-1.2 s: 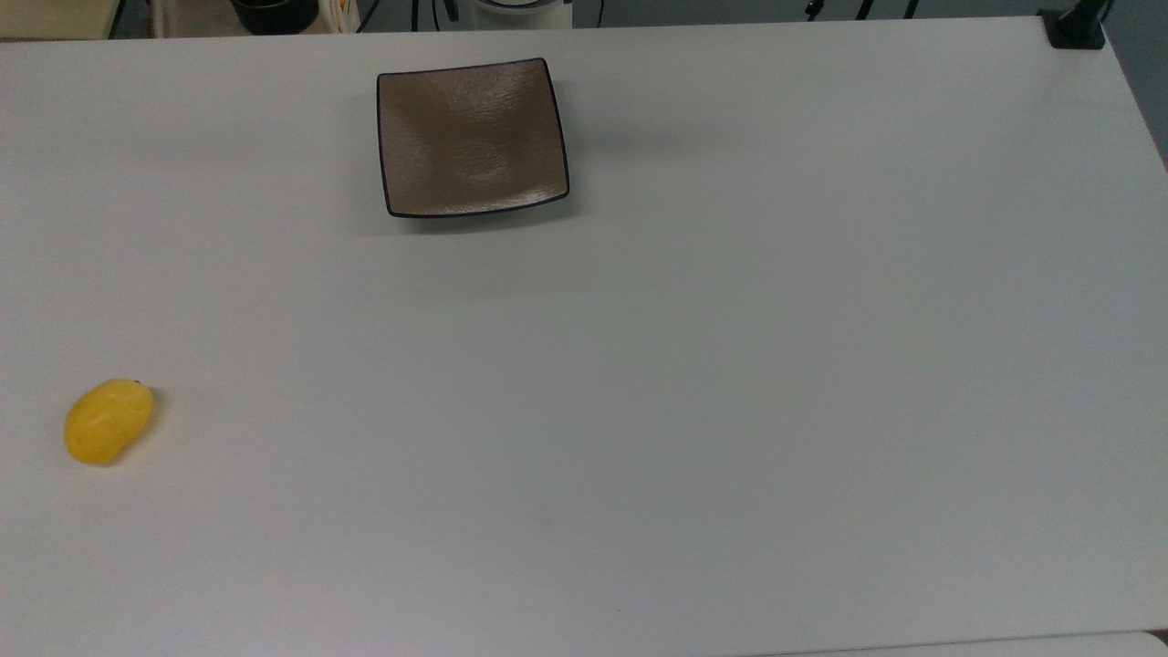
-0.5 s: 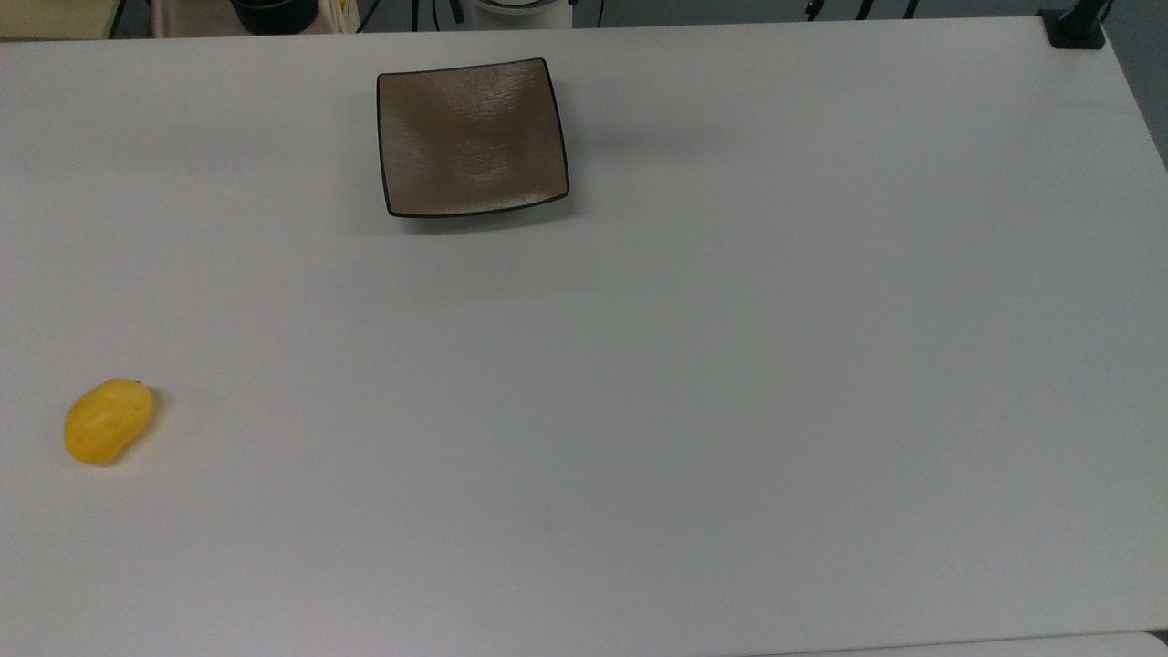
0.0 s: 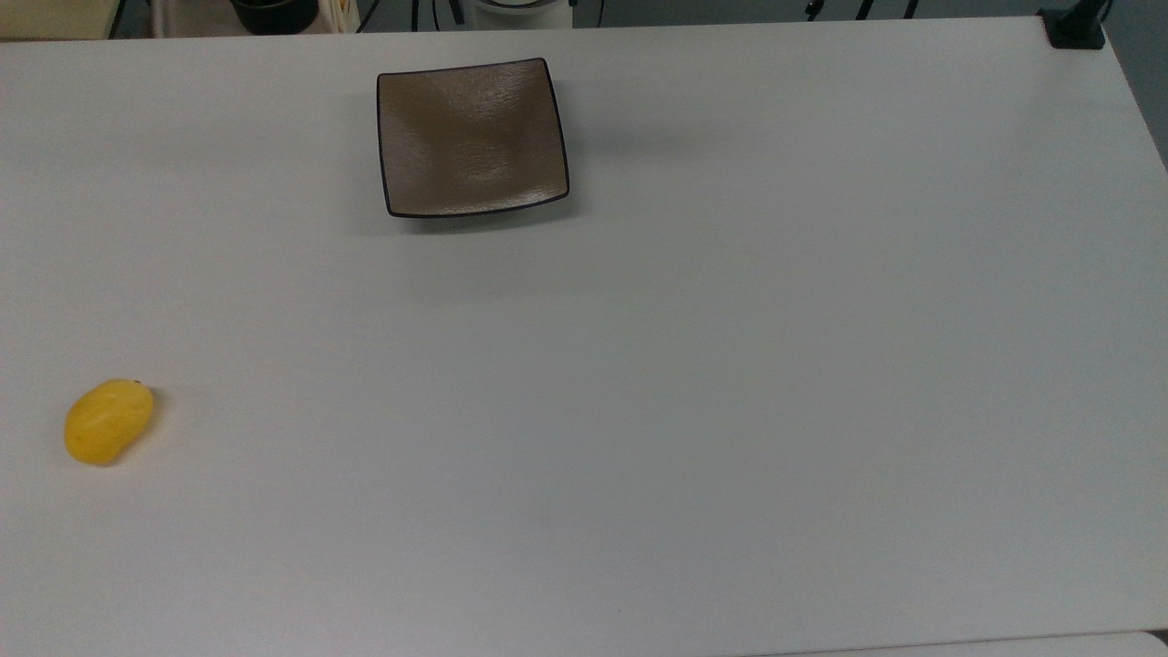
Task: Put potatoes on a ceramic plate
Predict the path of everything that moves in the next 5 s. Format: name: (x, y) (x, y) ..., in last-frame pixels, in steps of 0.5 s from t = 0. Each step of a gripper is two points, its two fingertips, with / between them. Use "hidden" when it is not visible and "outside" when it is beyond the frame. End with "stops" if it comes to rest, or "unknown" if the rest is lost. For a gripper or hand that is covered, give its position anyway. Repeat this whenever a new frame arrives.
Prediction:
yellow potato: (110, 422) (110, 422) (110, 422) (110, 422) (110, 422) (110, 422) (107, 424) (106, 424) (104, 428) (99, 405) (149, 325)
gripper: (464, 15)/outside (409, 15)/(514, 4) (246, 78)/(348, 98) (127, 203)/(212, 244) (72, 298)/(145, 348) (63, 347)/(127, 398) (86, 387)/(146, 435) (82, 391)/(141, 439) (92, 403)/(145, 445) (86, 408)/(126, 440) (123, 311)/(176, 339)

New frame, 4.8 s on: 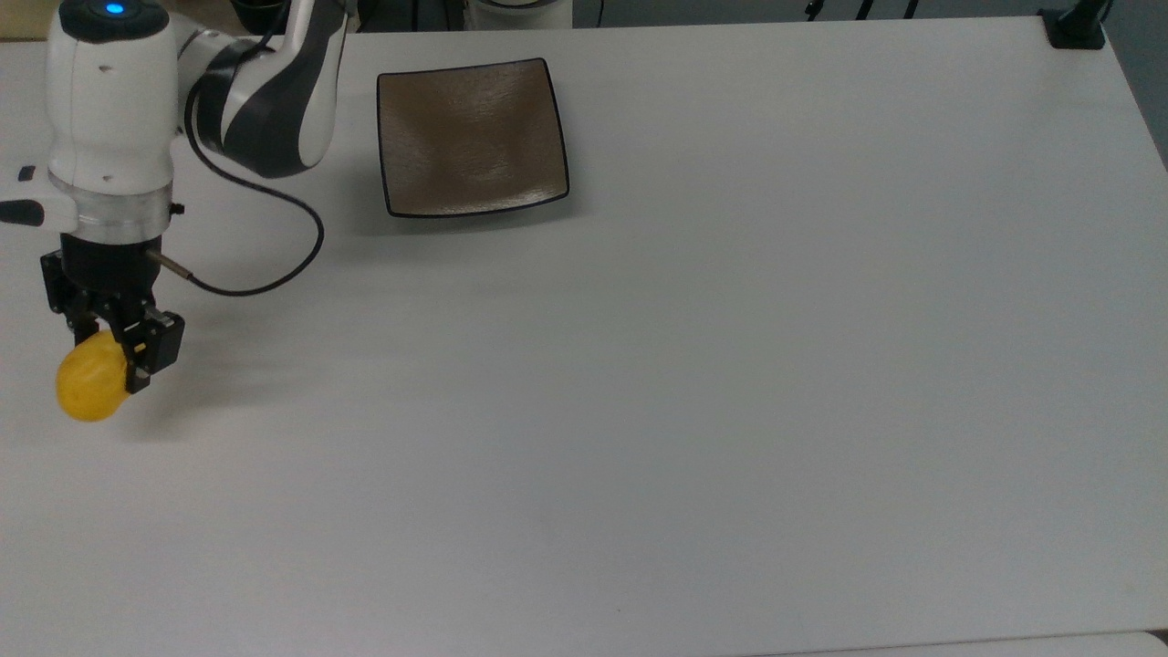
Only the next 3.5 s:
yellow potato: (95, 374) (254, 228) (376, 146) (440, 122) (469, 133) (470, 126) (476, 137) (483, 142)
gripper: (90, 356)/(136, 387) (227, 203)/(289, 218) (363, 139)/(423, 137) (417, 116)/(469, 105) (443, 132)/(491, 120) (435, 130)/(508, 113) (437, 81)/(527, 79) outside

